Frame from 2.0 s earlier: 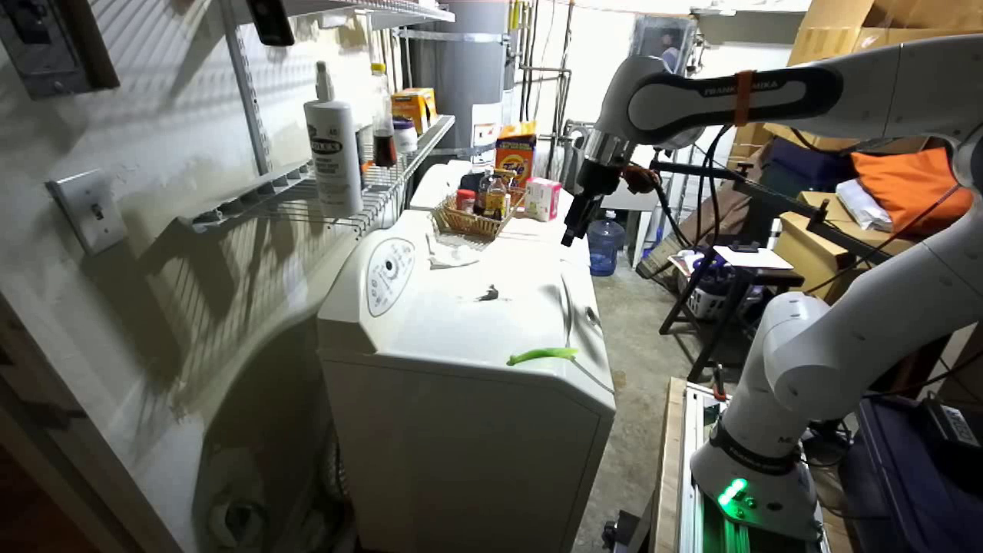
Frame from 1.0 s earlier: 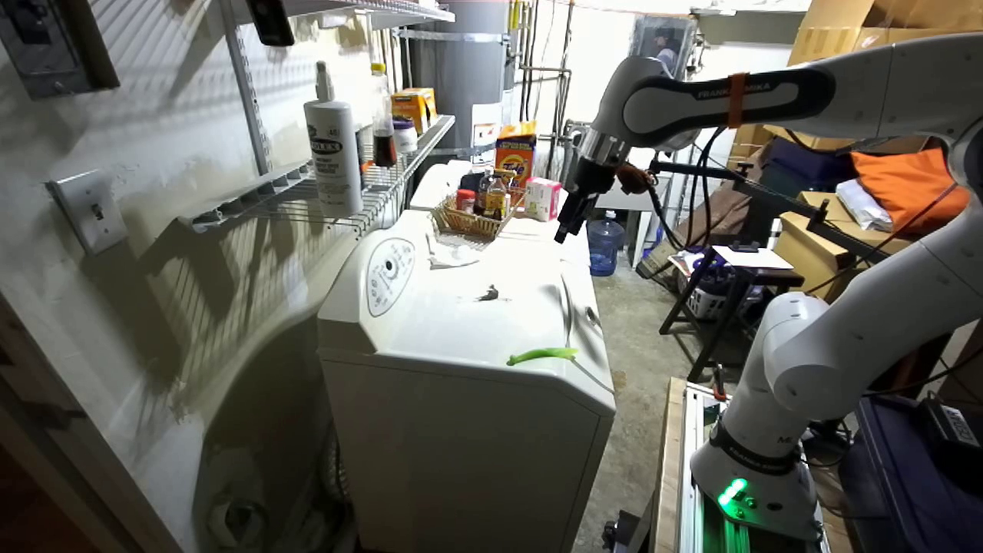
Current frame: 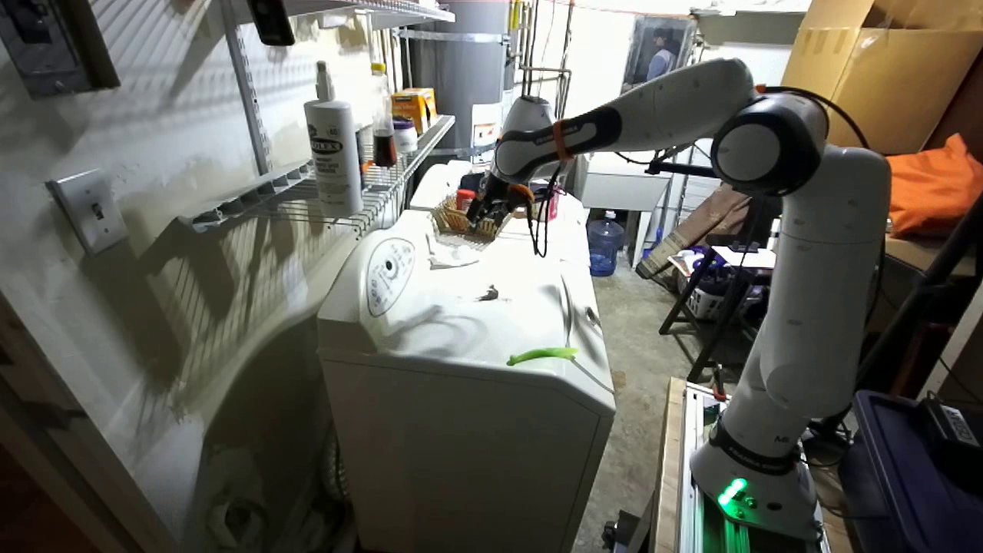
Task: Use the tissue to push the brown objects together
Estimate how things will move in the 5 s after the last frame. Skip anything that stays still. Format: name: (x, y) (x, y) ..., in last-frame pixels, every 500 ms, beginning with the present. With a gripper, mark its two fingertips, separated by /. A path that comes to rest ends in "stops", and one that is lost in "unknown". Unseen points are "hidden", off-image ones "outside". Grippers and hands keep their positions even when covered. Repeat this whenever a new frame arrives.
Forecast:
white tissue: (455, 252) (455, 252) (455, 252) (455, 252) (455, 252) (455, 252) (456, 255) (465, 261) (473, 266) (476, 267) (483, 271)
gripper: (497, 225)/(474, 232) (495, 226)/(472, 232) (484, 231)/(461, 239) (473, 242)/(451, 251) (470, 245)/(447, 253) (463, 254)/(449, 259) (463, 256)/(461, 257) (473, 265)/(472, 265) (483, 273)/(482, 273) (486, 274)/(485, 275) (493, 278)/(492, 278)

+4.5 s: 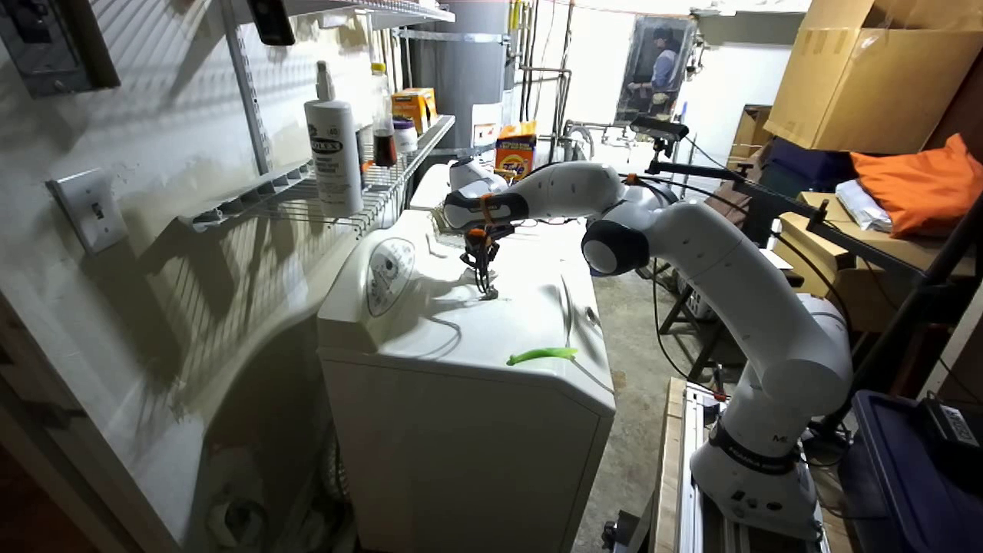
white tissue: (476, 267) (483, 272) (489, 276) (494, 280) (500, 284) (507, 281) stops
gripper: (486, 274)/(485, 275) (494, 278)/(493, 279) (504, 284)/(503, 285) (504, 288)/(503, 288) (504, 290)/(504, 290) (507, 281)/(506, 282) (522, 280)/(521, 281) (524, 286)/(523, 286) (519, 290)/(518, 290) stops

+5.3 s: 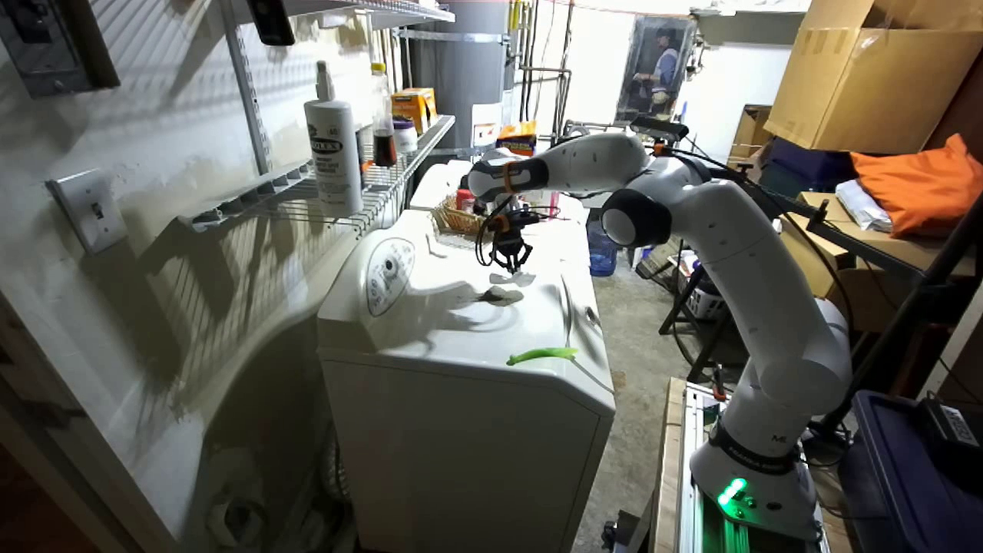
white tissue: (511, 278) (502, 279) (493, 279) (491, 283) (491, 287) (491, 293) (481, 288) (458, 276) (432, 282) (416, 290) (419, 292)
gripper: (517, 281)/(516, 281) (506, 265)/(506, 265) (493, 279)/(493, 279) (493, 281)/(492, 282) (495, 291)/(495, 291) (498, 297)/(497, 298) (487, 288)/(486, 288) (466, 273)/(465, 274) (439, 277)/(438, 277) (413, 283)/(413, 283) (416, 289)/(416, 289)

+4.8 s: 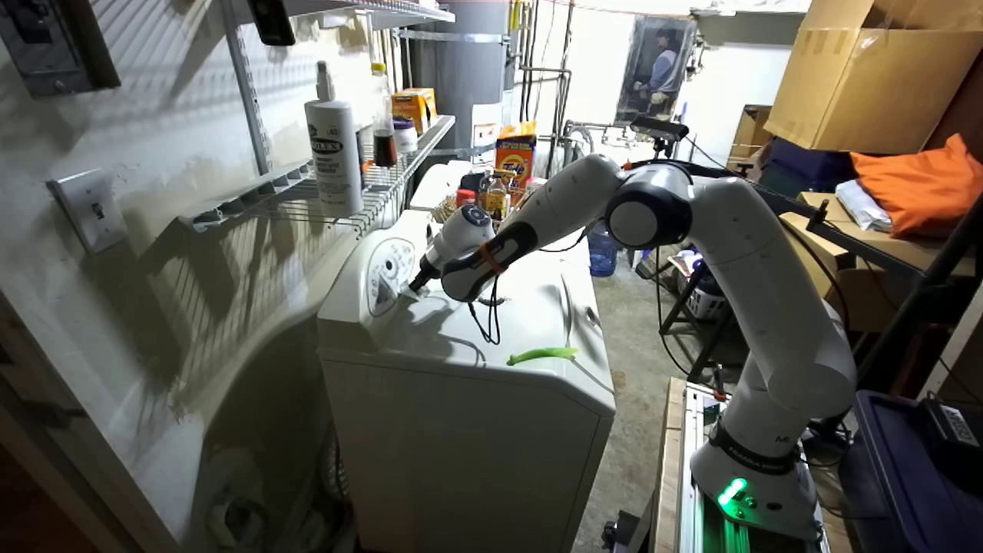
white tissue: (413, 293) (428, 291) (441, 293) (452, 296) (466, 297) (481, 299) (491, 301) (490, 301) (482, 300) (487, 279) (486, 274)
gripper: (412, 290)/(411, 290) (429, 285)/(428, 286) (443, 290)/(443, 290) (457, 294)/(457, 294) (472, 295)/(472, 295) (486, 296)/(486, 296) (500, 298)/(500, 299) (498, 298)/(498, 299) (490, 295)/(490, 296) (494, 271)/(494, 271) (495, 271)/(494, 272)

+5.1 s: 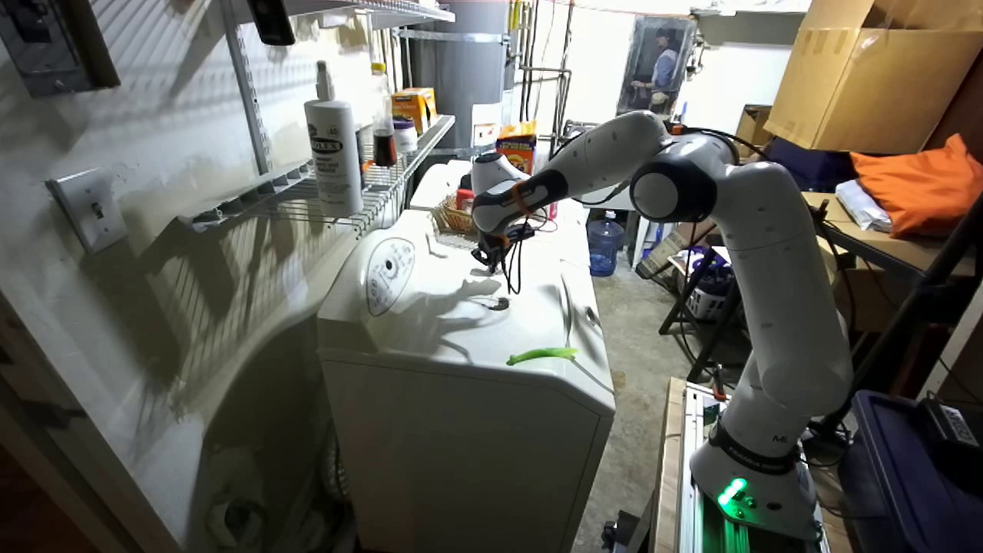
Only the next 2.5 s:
white tissue: (485, 275) (485, 276) (481, 260) (488, 267) (501, 281) (504, 283)
gripper: (495, 271)/(494, 271) (498, 269)/(489, 271) (507, 246)/(483, 251) (521, 255)/(494, 265) (526, 256)/(500, 266) (518, 254)/(492, 262)

